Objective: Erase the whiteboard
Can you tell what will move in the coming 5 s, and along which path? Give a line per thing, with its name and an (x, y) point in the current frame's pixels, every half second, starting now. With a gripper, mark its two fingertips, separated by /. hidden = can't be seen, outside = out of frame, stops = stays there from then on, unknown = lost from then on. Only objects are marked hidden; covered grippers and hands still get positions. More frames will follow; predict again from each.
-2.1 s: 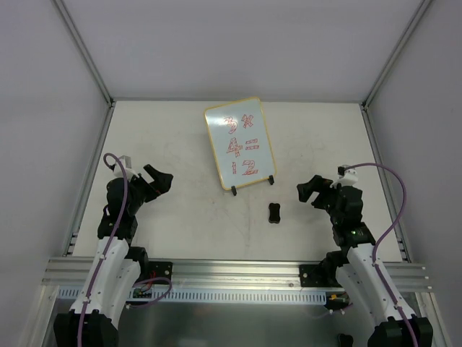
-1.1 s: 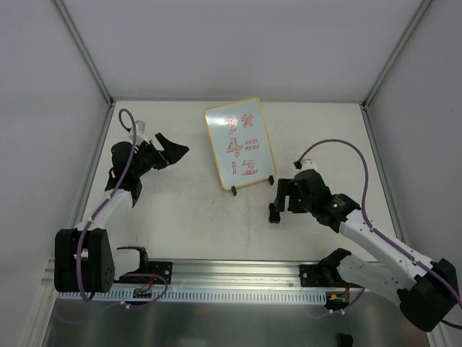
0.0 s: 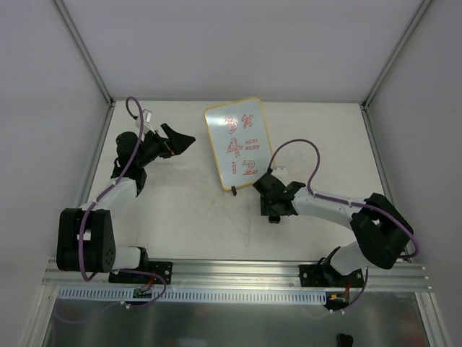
black eraser: (274, 213) (273, 214) (274, 213) (266, 186) (258, 156) (249, 139) (243, 127) (236, 119) (232, 116) (228, 114) (225, 118)
robot's left gripper: (182, 140)/(194, 137) (182, 139)/(194, 137) (186, 141)/(198, 139) (195, 144)/(206, 143) (205, 139)/(214, 138) (212, 137)/(218, 137) (215, 138)/(218, 138) (217, 140)/(218, 140) stops
robot's right gripper: (266, 211)/(280, 210) (268, 211)/(277, 211) (269, 210)/(276, 211) (264, 185)/(270, 185) (257, 153)/(263, 153) (250, 140)/(256, 139) (243, 127)/(249, 126) (235, 118)/(241, 116) (231, 116)/(237, 114) (227, 114)/(233, 112) (223, 120)/(229, 118)

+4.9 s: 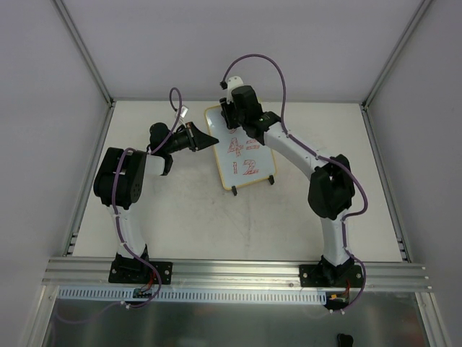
black eraser: (227, 116) (222, 124) (232, 121) (250, 115) (250, 118) (230, 130) (240, 124) (250, 119) (260, 116) (255, 120) (230, 134)
robot's right gripper: (225, 117)/(231, 114) (220, 126)/(225, 124) (231, 121)/(237, 119) (251, 114)/(257, 112) (257, 115)/(263, 114) (229, 129)/(235, 127) (222, 134)/(228, 132) (248, 119)/(254, 118) (260, 116)/(266, 115) (256, 119)/(262, 117) (224, 136)/(230, 134)

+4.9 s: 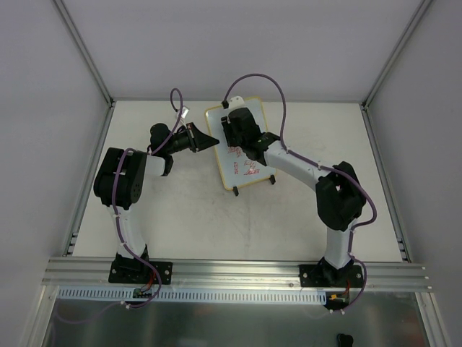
black eraser: (230, 133) (230, 136) (249, 134) (261, 134) (241, 139) (230, 143) (231, 143) (247, 143) (260, 143) (255, 145) (229, 154)
robot's right gripper: (228, 133)/(234, 131) (228, 137)/(234, 135) (256, 133)/(262, 132) (257, 134)/(263, 134) (238, 140)/(244, 139) (226, 145)/(232, 143) (228, 144)/(234, 143) (251, 143)/(256, 143) (260, 143)/(265, 143) (252, 144)/(258, 144) (221, 154)/(227, 153)

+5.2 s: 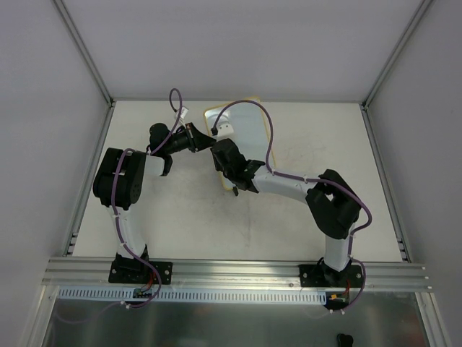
black eraser: (221, 157) (222, 157) (243, 152) (261, 148) (267, 148) (265, 150) (249, 156) (231, 165) (233, 166) (251, 164) (262, 162)
robot's right gripper: (216, 157)/(222, 155) (219, 156)/(225, 155) (243, 152)/(248, 152) (261, 148)/(267, 148) (266, 148)/(272, 148) (262, 149)/(268, 149) (248, 154)/(254, 154) (226, 163)/(232, 162) (227, 165)/(233, 163) (252, 161)/(258, 161) (267, 161)/(272, 161)

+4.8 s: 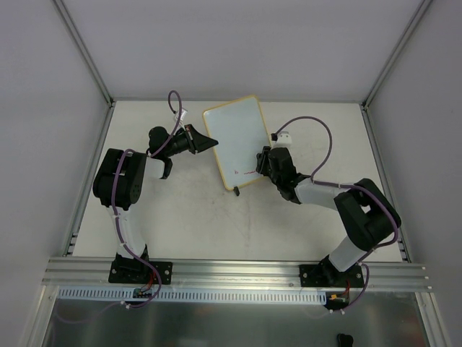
black eraser: (261, 161) (262, 164) (258, 166) (241, 168) (225, 171) (223, 174) (241, 170) (261, 163) (255, 166) (243, 170) (232, 171)
robot's right gripper: (260, 160)/(265, 160) (266, 161)/(272, 162) (255, 164)/(261, 164) (237, 165)/(243, 164) (221, 168)/(227, 167) (218, 173)/(223, 172) (240, 168)/(246, 168) (261, 161)/(266, 162) (261, 162)/(266, 163) (240, 170)/(246, 169) (230, 170)/(236, 169)

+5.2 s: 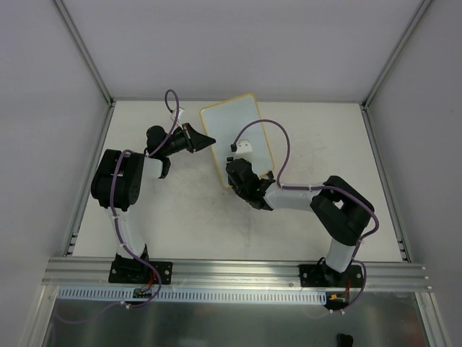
black eraser: (232, 171) (247, 167) (266, 163) (275, 161) (279, 156) (273, 161) (267, 156) (254, 144) (266, 154) (274, 178) (276, 194)
black board stand foot: (235, 189) (235, 189) (236, 189) (243, 189) (251, 185) (252, 184) (251, 183) (250, 182) (250, 182) (250, 182) (248, 179)
black board stand foot: (271, 176) hidden (272, 174) (279, 171) (283, 166) hidden hidden hidden hidden (278, 158) (276, 158)
robot's right gripper: (230, 170)/(236, 169) (245, 166)/(250, 166) (266, 161)/(271, 162) (275, 157)/(280, 159) (280, 151)/(285, 153) (272, 157)/(276, 160) (268, 154)/(272, 157) (248, 140)/(252, 142) (265, 148)/(270, 149) (272, 173)/(277, 174) (275, 190)/(280, 191)

